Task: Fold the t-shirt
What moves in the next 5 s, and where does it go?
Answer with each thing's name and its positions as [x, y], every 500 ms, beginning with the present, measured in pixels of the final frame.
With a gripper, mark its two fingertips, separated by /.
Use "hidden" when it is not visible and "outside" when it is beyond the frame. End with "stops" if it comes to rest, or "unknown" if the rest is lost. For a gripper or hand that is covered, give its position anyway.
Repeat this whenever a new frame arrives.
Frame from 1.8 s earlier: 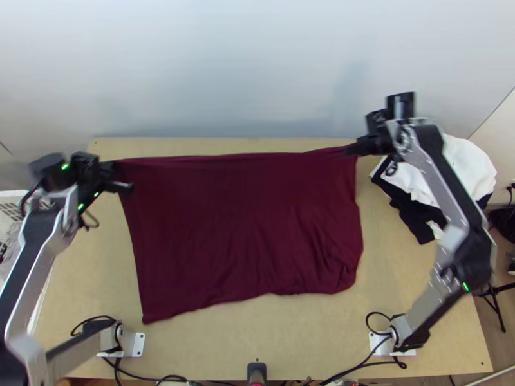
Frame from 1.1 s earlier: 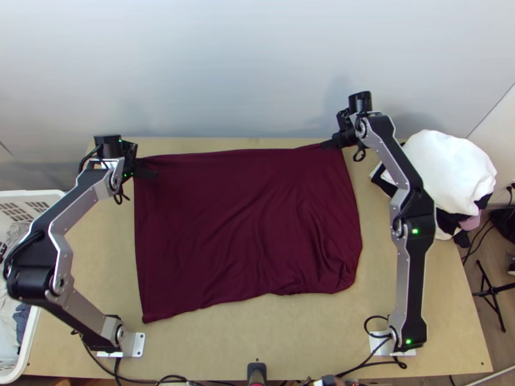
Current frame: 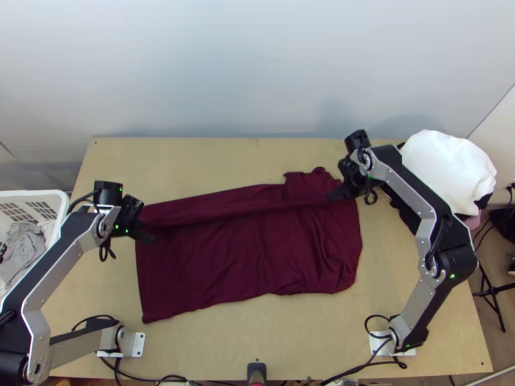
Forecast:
robot's left gripper: [141, 225]/[141, 225] [137, 229]/[142, 232] [112, 210]/[139, 223] [142, 253]/[154, 280] [160, 280]/[165, 309] [163, 290]/[168, 319] [166, 294]/[171, 322] stops
robot's right gripper: [344, 198]/[344, 198] [338, 212]/[344, 209] [341, 215]/[364, 204] [343, 249]/[363, 233] [336, 261]/[355, 242] [336, 273]/[353, 252] [336, 288]/[351, 265] [333, 296]/[345, 272] [330, 297]/[341, 274] [333, 295]/[342, 277] [332, 293]/[340, 278]

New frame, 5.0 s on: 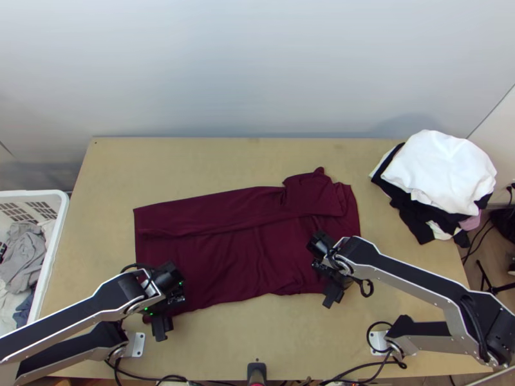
maroon t-shirt: [245, 244] [245, 244] [246, 243] [248, 237] [249, 228] [248, 224] stops
robot's left gripper: [166, 297]/[171, 322] [169, 300]/[172, 315] [170, 302]/[170, 302] [159, 280]/[159, 280] [149, 243]/[149, 243] [151, 243]/[151, 243] [147, 229]/[149, 230] [128, 206]/[150, 218] [119, 224]/[141, 227] [125, 235]/[144, 231] [127, 242]/[145, 236]
robot's right gripper: [332, 293]/[340, 278] [334, 288]/[336, 284] [337, 283]/[337, 282] [337, 270]/[338, 270] [325, 235]/[326, 235] [315, 201]/[315, 200] [315, 201]/[318, 200] [314, 192]/[330, 183] [323, 186]/[336, 180] [306, 197]/[307, 197] [300, 204]/[300, 204]

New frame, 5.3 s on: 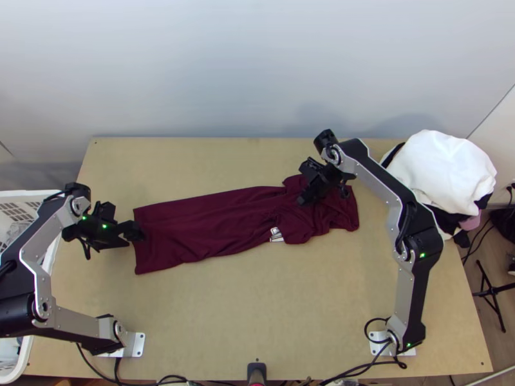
maroon t-shirt: [247, 220] [247, 220] [250, 219] [254, 218] [249, 214] [233, 211] [245, 212] [269, 211] [277, 210] stops
robot's left gripper: [130, 246]/[148, 240] [137, 244]/[154, 237] [155, 240]/[168, 233] [171, 231]/[171, 231] [159, 205]/[160, 205] [125, 201]/[126, 201] [180, 196]/[181, 195] [270, 193]/[271, 193] [313, 198]/[325, 201] [308, 182]/[323, 184] [235, 187]/[235, 187]
robot's right gripper: [298, 206]/[298, 206] [299, 208]/[299, 208] [297, 210]/[297, 210] [297, 212]/[297, 212] [303, 200]/[303, 200] [326, 197]/[326, 197] [321, 202]/[321, 202] [342, 210]/[342, 210] [359, 231]/[359, 231] [359, 235]/[359, 235] [333, 225]/[333, 225]

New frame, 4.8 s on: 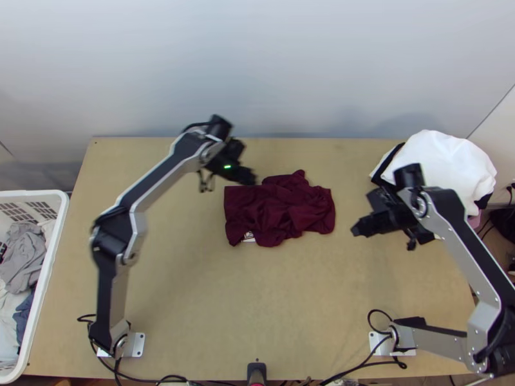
robot's left gripper: [254, 184]/[259, 186] [229, 197]/[229, 197] [242, 210]/[242, 210] [248, 215]/[248, 215] [248, 216]/[248, 216] [247, 217]/[247, 217] [246, 218]/[246, 218] [246, 218]/[246, 218] [247, 220]/[247, 220] [229, 192]/[248, 202] [201, 187]/[221, 194]
robot's right gripper: [349, 231]/[349, 231] [303, 215]/[303, 215] [272, 205]/[272, 205] [276, 213]/[276, 213] [331, 220]/[331, 220] [344, 207]/[344, 207] [296, 205]/[296, 205] [291, 190]/[291, 190] [309, 175]/[313, 173] [328, 191]/[344, 189] [321, 199]/[336, 198]

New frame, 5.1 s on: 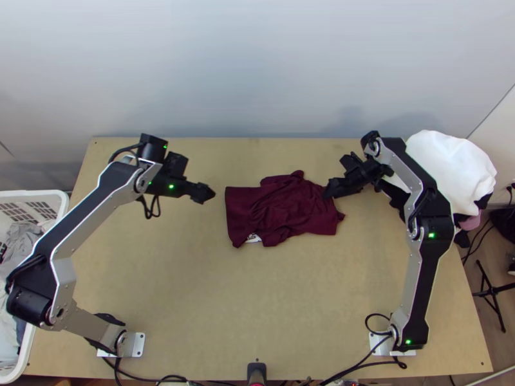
maroon t-shirt: [281, 208] [274, 207] [267, 206] [278, 190] [316, 152] [373, 126] [435, 127] [453, 153] [466, 172] [462, 176] [458, 177]
robot's left gripper: [197, 189]/[217, 196] [185, 195]/[205, 202] [174, 203]/[194, 210] [168, 210]/[189, 217] [165, 220]/[185, 227] [163, 233]/[183, 241] [166, 234]/[185, 244] [169, 233]/[187, 243] [174, 235]/[192, 246] [174, 235]/[193, 245] [175, 233]/[195, 242]
robot's right gripper: [318, 200]/[333, 198] [299, 207]/[312, 205] [279, 214]/[281, 214] [290, 173]/[292, 172] [314, 138]/[317, 137] [375, 107]/[378, 107] [443, 103]/[447, 104] [476, 144]/[479, 145] [483, 196]/[489, 200] [492, 182]/outside [495, 145]/[500, 146]

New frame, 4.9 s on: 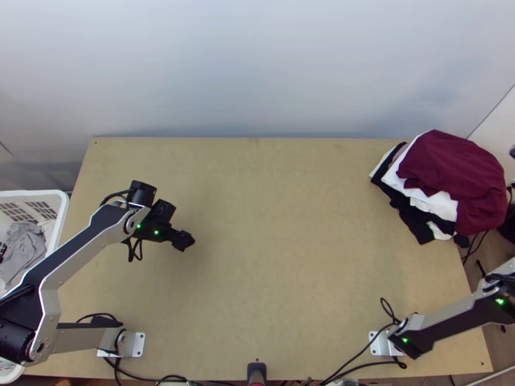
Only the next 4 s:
robot's left gripper: [176, 234]/[195, 244] [166, 232]/[188, 241] [154, 234]/[178, 243] [151, 236]/[174, 245] [148, 236]/[172, 245] [126, 230]/[155, 238] [118, 226]/[150, 235] [115, 230]/[147, 237] [114, 231]/[145, 237]
robot's right gripper: [505, 149]/outside [463, 139]/[463, 139] [450, 165]/[451, 165] [430, 157]/[459, 164] [454, 126]/[491, 133] [441, 179]/[490, 182] [429, 218]/[476, 223] [404, 222]/[441, 227] [396, 229]/[431, 233]

